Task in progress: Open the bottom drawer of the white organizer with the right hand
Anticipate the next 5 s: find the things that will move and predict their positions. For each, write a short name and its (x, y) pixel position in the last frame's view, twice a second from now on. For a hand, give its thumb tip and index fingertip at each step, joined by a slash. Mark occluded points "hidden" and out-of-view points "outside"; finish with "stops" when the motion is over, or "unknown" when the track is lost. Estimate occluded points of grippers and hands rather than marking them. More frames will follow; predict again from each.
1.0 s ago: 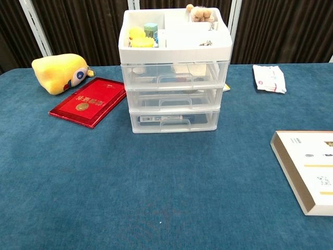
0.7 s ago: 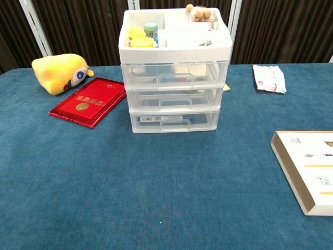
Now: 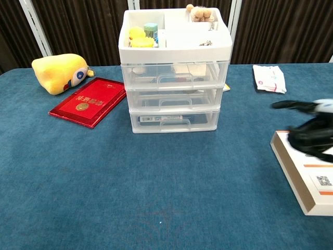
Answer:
clear plastic drawer with marker: (174, 113) (174, 113) (174, 113) (174, 113) (174, 113) (168, 114) (168, 120) stops
white drawer organizer: (175, 70) (175, 70) (175, 70) (175, 70) (175, 70) (168, 69) stops
white marker with blue cap: (166, 118) (166, 118) (166, 118) (166, 118) (166, 117) (159, 119) (159, 130) (159, 131) (160, 131) (162, 132) (161, 129)
black five-fingered robot hand: (289, 133)/(272, 106) (191, 143)/(193, 129) (175, 143)/(182, 131) (164, 136)/(170, 130) (162, 126)/(172, 123) (155, 127)/(166, 126) (159, 143)/(166, 136) (166, 148)/(165, 129) (188, 143)/(181, 123) (205, 133)/(193, 122) (197, 140)/(190, 122)

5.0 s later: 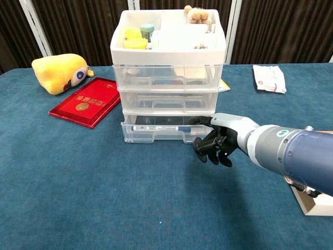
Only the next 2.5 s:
clear plastic drawer with marker: (169, 123) (165, 136) (163, 149) stops
white marker with blue cap: (161, 129) (157, 146) (153, 163) stops
black five-fingered robot hand: (197, 140)/(190, 122) (199, 147)/(187, 143) (193, 166)/(182, 152) (234, 150)/(227, 104) (297, 121)/(280, 66) outside

